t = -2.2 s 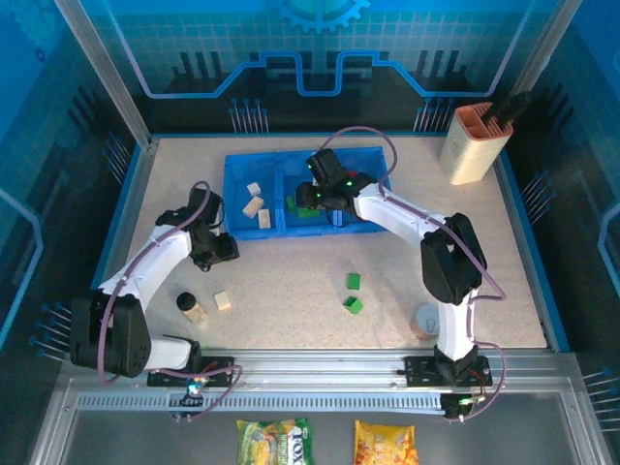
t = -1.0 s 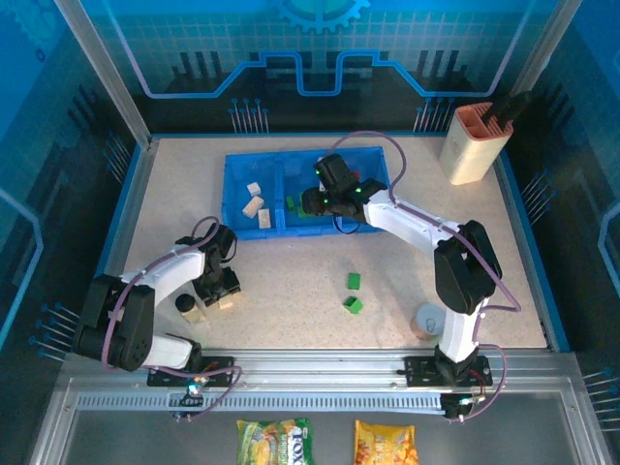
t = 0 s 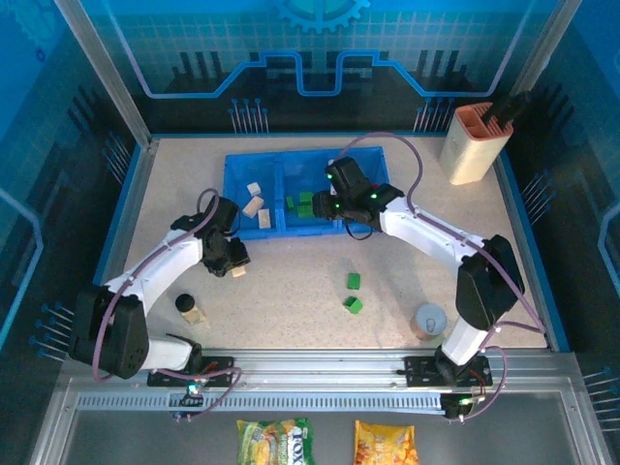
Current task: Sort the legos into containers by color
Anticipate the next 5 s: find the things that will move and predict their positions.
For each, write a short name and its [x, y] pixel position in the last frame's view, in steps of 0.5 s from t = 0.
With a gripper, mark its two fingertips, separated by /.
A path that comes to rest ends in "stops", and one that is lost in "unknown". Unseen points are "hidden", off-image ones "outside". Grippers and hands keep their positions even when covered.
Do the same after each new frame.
beige lego brick: [237, 268] [254, 235] [274, 212] [286, 195] [260, 191] [261, 190] [268, 190] stops
robot's left gripper: [232, 267]/[243, 263] [249, 232]/[259, 229] [274, 206]/[285, 204] [282, 191]/[292, 190] [248, 188]/[258, 186] [255, 187]/[265, 185] [258, 187]/[270, 184] [254, 185]/[267, 182] [244, 191]/[258, 188] [230, 205]/[245, 202] [219, 221]/[235, 219]
robot's right gripper: [318, 206]/[331, 205] [336, 212]/[350, 212] [356, 223]/[371, 223] [366, 227]/[381, 227] [368, 227]/[383, 227] [370, 229]/[385, 229] [374, 231]/[389, 232] [371, 234]/[386, 234] [358, 247]/[373, 247] [347, 265]/[362, 266] [346, 273]/[362, 276]

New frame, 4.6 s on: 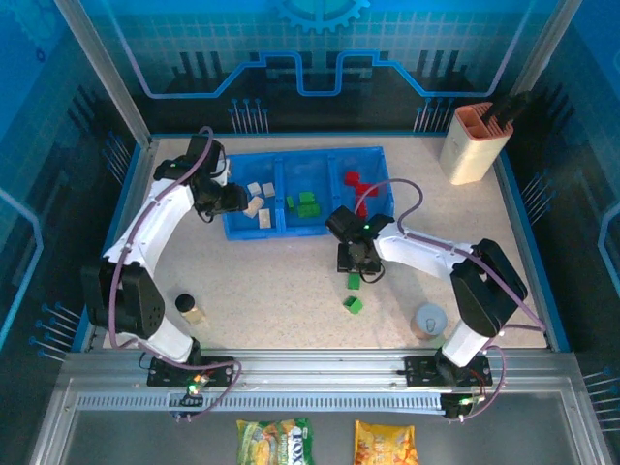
green lego brick: [354, 281] [354, 281] [354, 281] [353, 278] [333, 245] [314, 214] [311, 197] [317, 198] [324, 199] [327, 200] hidden
robot's left gripper: [227, 209]/[242, 206] [219, 221]/[235, 219] stops
robot's right gripper: [346, 267]/[362, 268] [347, 276]/[363, 278] [348, 281]/[361, 282] [348, 277]/[360, 279] [328, 245]/[339, 245] [310, 216]/[321, 215] [309, 198]/[319, 196] [310, 196]/[320, 194] [310, 195]/[323, 192] [316, 192]/[329, 189] [327, 222]/[341, 219]

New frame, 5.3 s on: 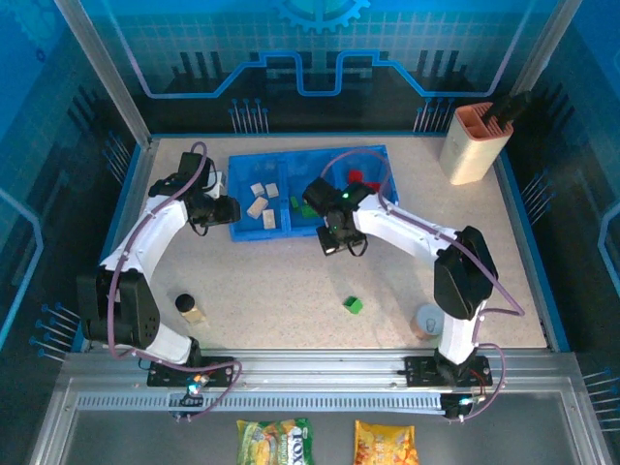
green lego brick: [354, 305] [354, 305] [354, 306] [355, 306] [353, 299] [342, 279] [325, 243] [317, 211] [310, 192] stops
robot's right gripper: [332, 249]/[346, 244] [344, 298]/[360, 287] [348, 310]/[362, 298] [352, 309]/[362, 300] [350, 307]/[360, 299] [335, 281]/[346, 277] [321, 242]/[332, 241] [314, 209]/[325, 208] [303, 185]/[313, 184] stops

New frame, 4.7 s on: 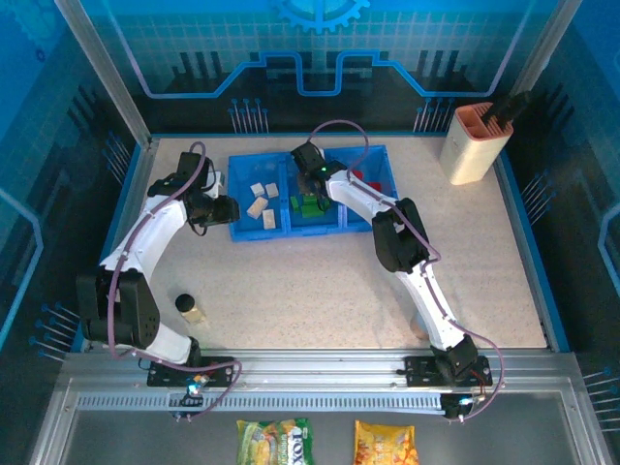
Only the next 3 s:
robot's left gripper: [220, 218]/[235, 216] [220, 218]/[235, 216] [213, 215]/[232, 211] [194, 227]/[227, 216] [181, 239]/[215, 229] [198, 218]/[231, 216] [203, 213]/[234, 213]
robot's right gripper: [307, 185]/[317, 184] [305, 180]/[318, 179] [324, 176]/[343, 174] [393, 197]/[429, 198] [424, 232]/[458, 237] [408, 219]/[441, 218] [403, 219]/[436, 217]

